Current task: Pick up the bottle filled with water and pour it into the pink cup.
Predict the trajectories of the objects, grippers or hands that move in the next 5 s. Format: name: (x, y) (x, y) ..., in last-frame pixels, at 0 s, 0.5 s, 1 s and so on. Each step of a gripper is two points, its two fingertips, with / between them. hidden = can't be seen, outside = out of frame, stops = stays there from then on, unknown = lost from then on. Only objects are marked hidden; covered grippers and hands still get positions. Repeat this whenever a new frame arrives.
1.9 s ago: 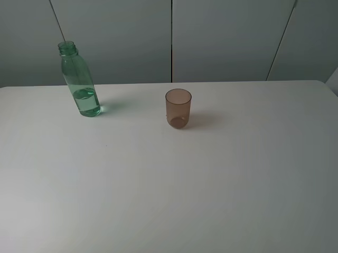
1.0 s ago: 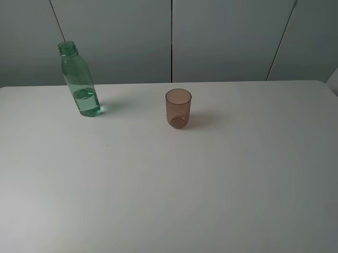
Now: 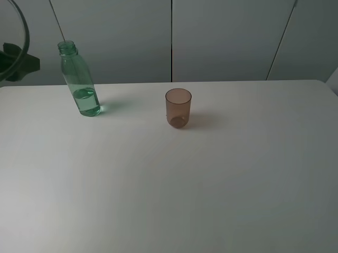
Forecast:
black robot gripper: (40, 64)/(18, 47) (53, 83)/(22, 79) (66, 94)/(35, 85) (73, 95)/(45, 85) (80, 94)/(53, 84) (85, 93)/(59, 82) (91, 92)/(66, 81) (93, 91)/(68, 80) (96, 90)/(71, 80) (99, 91)/(75, 81) (100, 90)/(77, 80)

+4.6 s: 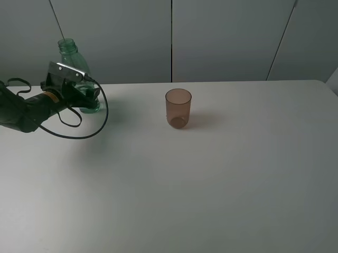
green transparent bottle: (79, 77) (82, 76) (84, 76) (91, 58) (124, 32) (148, 31) (159, 38) (163, 46) (168, 54) (171, 58) (171, 61)
black robot gripper: (100, 91)/(76, 81) (101, 89)/(77, 80) (101, 88)/(78, 79) (109, 70)/(87, 60) (142, 44)/(125, 28) (163, 45)/(147, 25) (172, 55)/(158, 30) (173, 63)/(166, 36) (172, 68)/(174, 41) (171, 70)/(178, 43) (171, 70)/(178, 44)

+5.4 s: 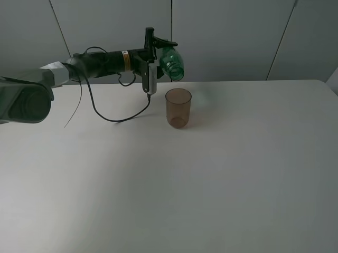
green transparent bottle: (171, 63) (170, 61) (168, 59) (169, 58) (169, 58) (169, 57) (170, 57) (173, 58) (174, 54) (174, 47) (176, 45)
black robot gripper: (170, 71)/(178, 44) (169, 69)/(177, 44) (167, 67)/(176, 44) (168, 66)/(177, 43) (168, 64)/(178, 42) (168, 63)/(178, 41) (170, 62)/(179, 41) (174, 61)/(183, 42) (177, 56)/(184, 37) (179, 49)/(186, 30) (180, 47)/(188, 29)

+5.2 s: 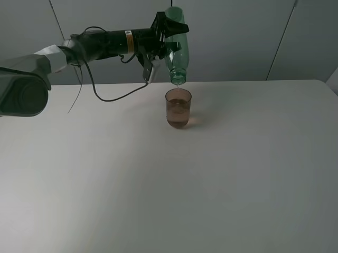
green transparent bottle: (176, 45) (178, 44) (176, 45) (163, 36) (125, 31) (88, 55) (78, 78) (78, 83) (79, 82) (78, 83) (76, 83)
black robot gripper: (181, 47)/(189, 29) (182, 46)/(191, 29) (177, 54)/(183, 28) (172, 52)/(166, 33) (143, 45)/(125, 35) (109, 67)/(88, 61) (99, 88)/(78, 83) (99, 93)/(78, 87) (99, 94)/(78, 87) (96, 94)/(74, 87) (93, 99)/(70, 91)

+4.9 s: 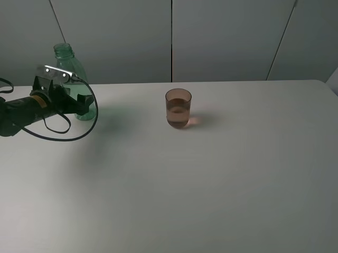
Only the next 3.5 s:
black robot gripper: (93, 98)/(70, 90) (92, 103)/(68, 95) (78, 113)/(51, 100) (40, 101)/(11, 89) (8, 120)/(0, 111) outside outside outside

